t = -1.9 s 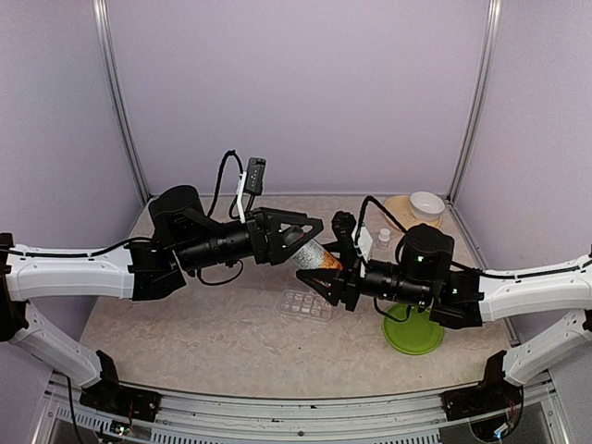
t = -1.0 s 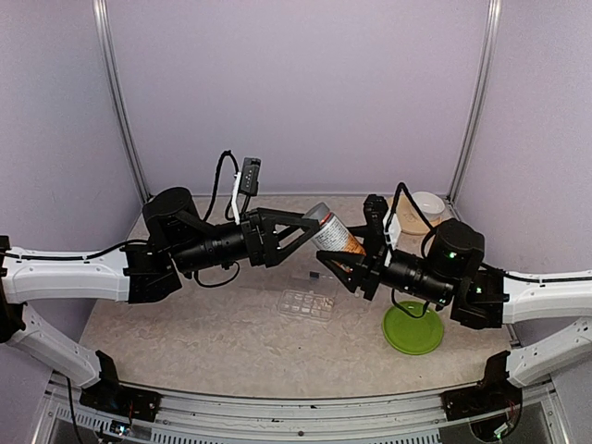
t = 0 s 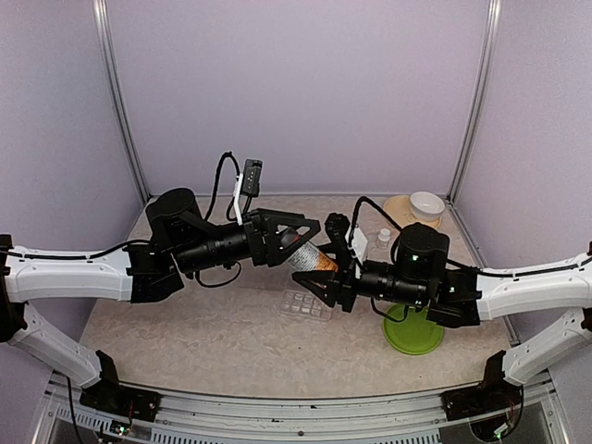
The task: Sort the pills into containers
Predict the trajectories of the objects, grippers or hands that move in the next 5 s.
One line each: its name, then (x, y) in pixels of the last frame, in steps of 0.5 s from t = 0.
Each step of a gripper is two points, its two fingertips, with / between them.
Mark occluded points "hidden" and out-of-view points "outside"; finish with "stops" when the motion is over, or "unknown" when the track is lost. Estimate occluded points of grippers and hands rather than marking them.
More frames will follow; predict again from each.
orange pill bottle with grey cap: (309, 256) (308, 255) (307, 253) (308, 252) (320, 247) (328, 246) (331, 248) (333, 249) (334, 252) (319, 247) (288, 236)
robot's left gripper: (307, 219)/(321, 225) (308, 223)/(323, 230) (310, 224)/(326, 230) (310, 227)/(326, 233) (305, 220)/(320, 226) (299, 217)/(319, 215) (300, 233)/(319, 227) (311, 234)/(321, 230) (315, 234)/(320, 237) (308, 232)/(314, 236) (259, 221)/(273, 221)
robot's right gripper: (294, 274)/(305, 254) (314, 252)/(327, 232) (298, 261)/(311, 242) (287, 273)/(299, 253) (304, 267)/(317, 247) (317, 264)/(331, 244) (320, 266)/(334, 245) (321, 264)/(336, 243) (321, 270)/(333, 251) (320, 272)/(339, 246) (344, 237)/(371, 220)

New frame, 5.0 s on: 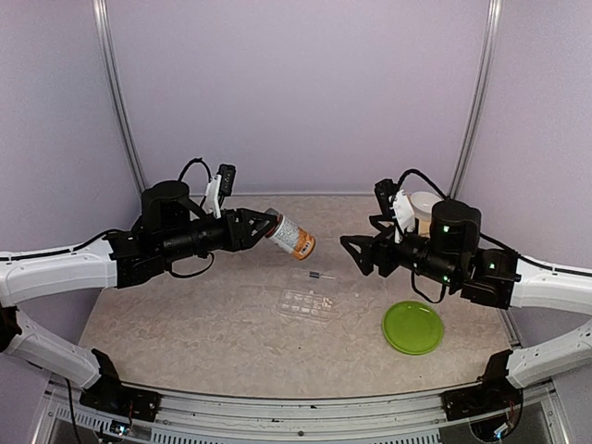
orange pill bottle with grey cap: (290, 235) (263, 251) (236, 267) stops
robot's left gripper: (263, 219)/(276, 219) (226, 247)/(243, 247) (216, 253)/(234, 253) (215, 254)/(239, 254) (212, 245)/(247, 245) stops
robot's right gripper: (342, 239)/(369, 220) (350, 247)/(371, 239) (353, 254)/(368, 250) (350, 263)/(365, 259) (354, 262)/(369, 259) (352, 262)/(365, 259) (354, 260)/(360, 258) stops

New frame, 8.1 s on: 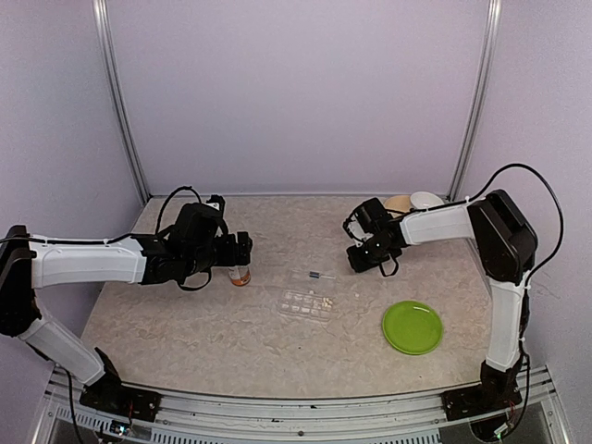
robot's right gripper: (352, 265)/(357, 263) (354, 264)/(356, 263) (355, 263)/(355, 263) (349, 251)/(349, 251) (320, 266)/(321, 265) (311, 267)/(312, 267) (289, 297)/(290, 296) (284, 302)/(285, 301) (282, 295)/(284, 294) (285, 297)/(287, 295) (279, 295)/(288, 287)

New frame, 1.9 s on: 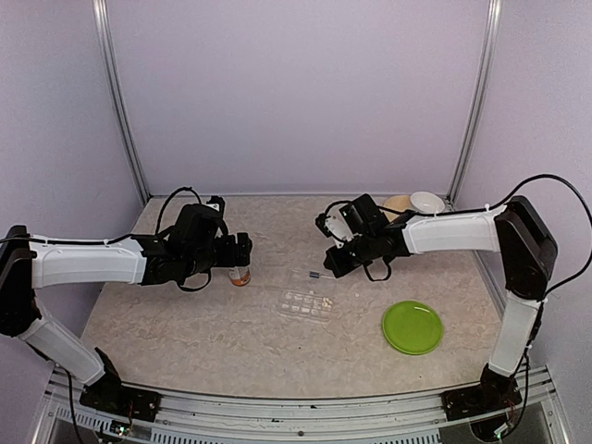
robot's left gripper: (216, 244)/(251, 243) (216, 243)/(251, 242) (214, 243)/(250, 241) (214, 243)/(249, 241) (214, 244)/(249, 243) (214, 244)/(249, 243) (214, 244)/(249, 243) (215, 243)/(250, 242) (226, 246)/(262, 248) (230, 250)/(266, 254) (232, 252)/(267, 256)
robot's right gripper: (325, 264)/(326, 264) (314, 265)/(315, 265) (293, 291)/(294, 290) (284, 303)/(286, 302) (283, 298)/(285, 297) (284, 296)/(286, 294) (280, 294)/(287, 289) (305, 272)/(320, 263) (345, 288)/(360, 281) (350, 296)/(362, 290) (351, 296)/(360, 291)

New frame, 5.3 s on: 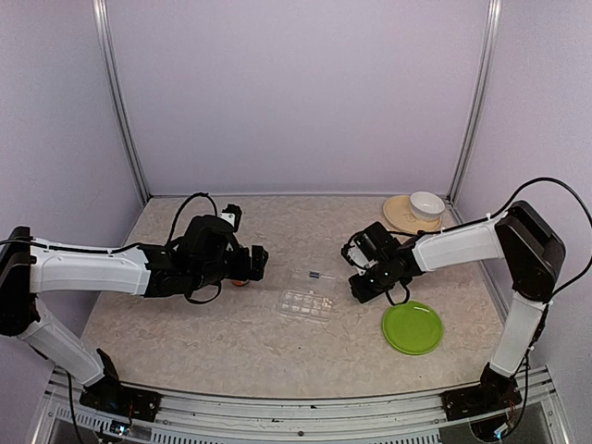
robot's left gripper: (231, 251)/(267, 255) (232, 249)/(269, 253) (235, 249)/(271, 252) (235, 249)/(271, 253) (235, 249)/(271, 253) (236, 251)/(273, 255) (237, 252)/(273, 256) (238, 255)/(274, 259) (255, 272)/(289, 278) (270, 286)/(303, 293) (290, 300)/(320, 307)
robot's right gripper: (354, 293)/(357, 292) (353, 285)/(355, 284) (351, 292)/(359, 288) (355, 295)/(361, 291) (356, 293)/(359, 291) (338, 286)/(341, 285) (320, 293)/(323, 291) (311, 298)/(317, 293) (324, 283)/(338, 275) (345, 266)/(365, 257) (353, 255)/(374, 247)

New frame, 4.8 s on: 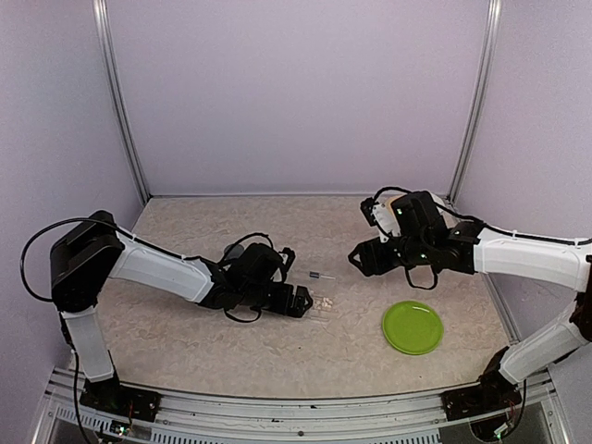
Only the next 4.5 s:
clear plastic pill organizer: (308, 296) (319, 297) stops
small clear bottle with white cap: hidden hidden hidden hidden hidden hidden (357, 239) (325, 312) (327, 334) (329, 344)
robot's left gripper: (281, 297)/(312, 303) (301, 303)/(331, 311) (297, 281)/(328, 288) (278, 269)/(310, 274) (270, 267)/(302, 271) (269, 266)/(301, 271) (261, 264)/(294, 267) (227, 245)/(261, 250) (221, 249)/(255, 254) (232, 254)/(264, 262)
robot's right gripper: (350, 257)/(371, 249) (369, 245)/(391, 239) (382, 243)/(404, 240) (376, 236)/(395, 233) (376, 232)/(392, 229) (381, 234)/(388, 233) (355, 231)/(361, 228) (322, 312)/(326, 304) (323, 342)/(326, 334) (322, 347)/(330, 323)

